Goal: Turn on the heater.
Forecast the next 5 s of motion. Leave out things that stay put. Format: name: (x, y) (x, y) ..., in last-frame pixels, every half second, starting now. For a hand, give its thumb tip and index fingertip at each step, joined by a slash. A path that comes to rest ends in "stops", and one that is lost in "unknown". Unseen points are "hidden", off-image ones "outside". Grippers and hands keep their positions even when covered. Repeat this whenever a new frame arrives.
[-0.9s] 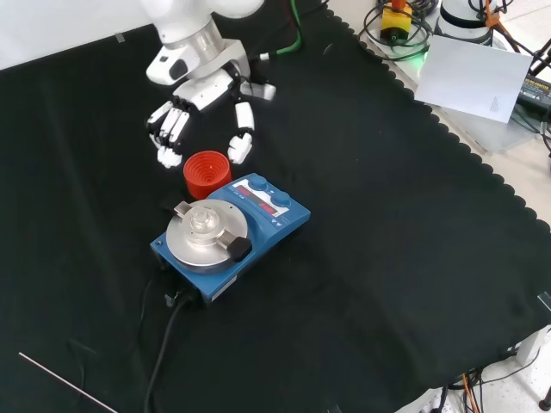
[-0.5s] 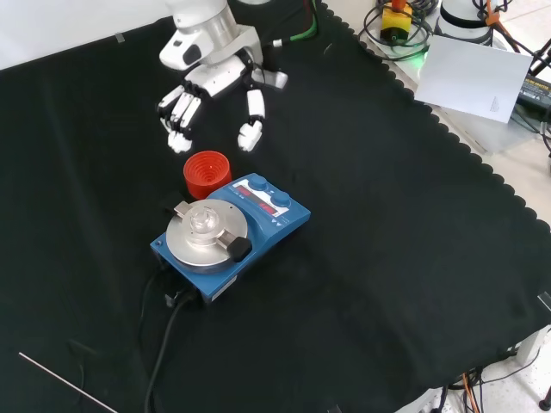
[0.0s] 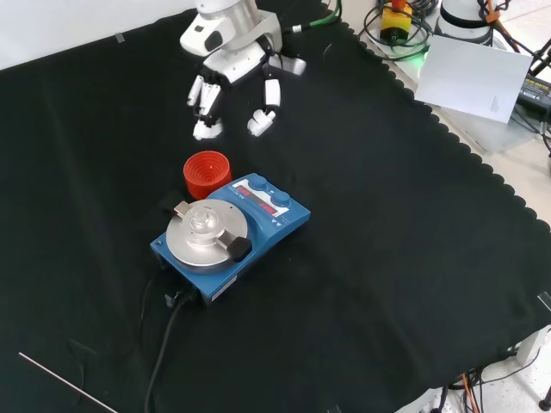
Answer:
white robot hand: (254, 131)/(202, 134) (263, 114)/(218, 127) (274, 112)/(235, 130) (284, 113)/(248, 138) (292, 116)/(258, 149) (300, 121)/(269, 161) (307, 130)/(277, 172) (312, 136)/(284, 181) (315, 142)/(288, 187) (313, 143)/(286, 188) (311, 144)/(283, 188)

